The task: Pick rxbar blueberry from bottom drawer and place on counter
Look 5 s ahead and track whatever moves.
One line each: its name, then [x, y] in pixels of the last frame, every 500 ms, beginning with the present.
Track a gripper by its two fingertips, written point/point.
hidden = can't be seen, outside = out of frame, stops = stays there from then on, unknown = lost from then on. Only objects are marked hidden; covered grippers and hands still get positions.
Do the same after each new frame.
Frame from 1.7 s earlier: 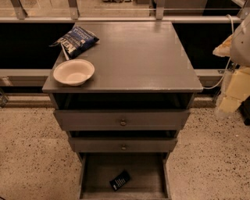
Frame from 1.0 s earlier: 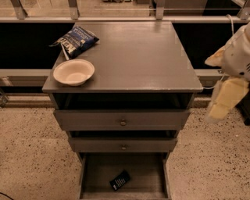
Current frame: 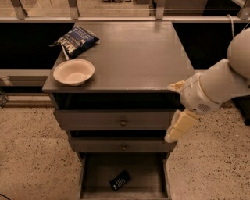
robot gripper: [168, 87]/[168, 140] [161, 94]/[157, 149] [158, 97]/[153, 152] [154, 96]/[148, 150] [151, 98]/[146, 151] [149, 105]/[143, 155] [147, 121]/[135, 166] [142, 126]/[132, 170] [134, 130]/[129, 172] [133, 134]/[130, 175] [132, 138]/[130, 178]

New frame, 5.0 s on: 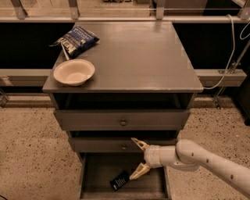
robot gripper: [132, 138]/[130, 178] [132, 145]/[129, 182] [132, 151]/[128, 186] [132, 155]/[126, 189] [130, 156]/[126, 189] [129, 157]/[125, 189] [127, 159]/[124, 191] [123, 163]/[122, 194] [122, 164]/[121, 195] [122, 165]/[120, 194] [121, 167]/[120, 193]

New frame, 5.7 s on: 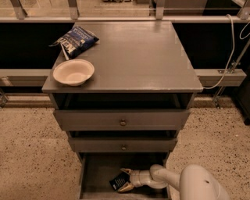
dark blue RXBAR snack bar: [120, 181] [120, 181] [120, 181] [121, 180] [124, 178] [128, 176] [132, 175] [131, 176] [130, 176] [130, 176] [131, 163]
robot gripper: [121, 169]/[118, 191] [120, 170]/[118, 189] [120, 172]/[118, 187] [120, 172]/[119, 185] [124, 170]/[123, 183] [128, 168]/[127, 182] [132, 167]/[130, 181] [131, 167]/[130, 181] [130, 167]/[129, 182] [129, 167]/[129, 182] [129, 154]/[131, 172]

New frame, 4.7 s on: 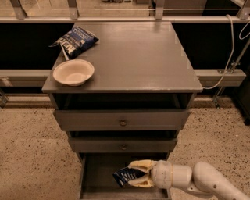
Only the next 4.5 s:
dark blue RXBAR snack bar: [129, 176] [133, 157] [140, 139] [149, 120] [159, 101] [158, 80] [157, 70] [156, 68] [155, 67] [156, 75]
robot gripper: [129, 166]/[128, 182] [130, 147]/[132, 166] [137, 127]/[139, 148] [146, 106]/[147, 130] [156, 86]/[155, 111] [157, 66]/[155, 89] [159, 58]/[155, 77] [160, 58]/[154, 73] [159, 58]/[153, 72] [166, 50]/[152, 78]

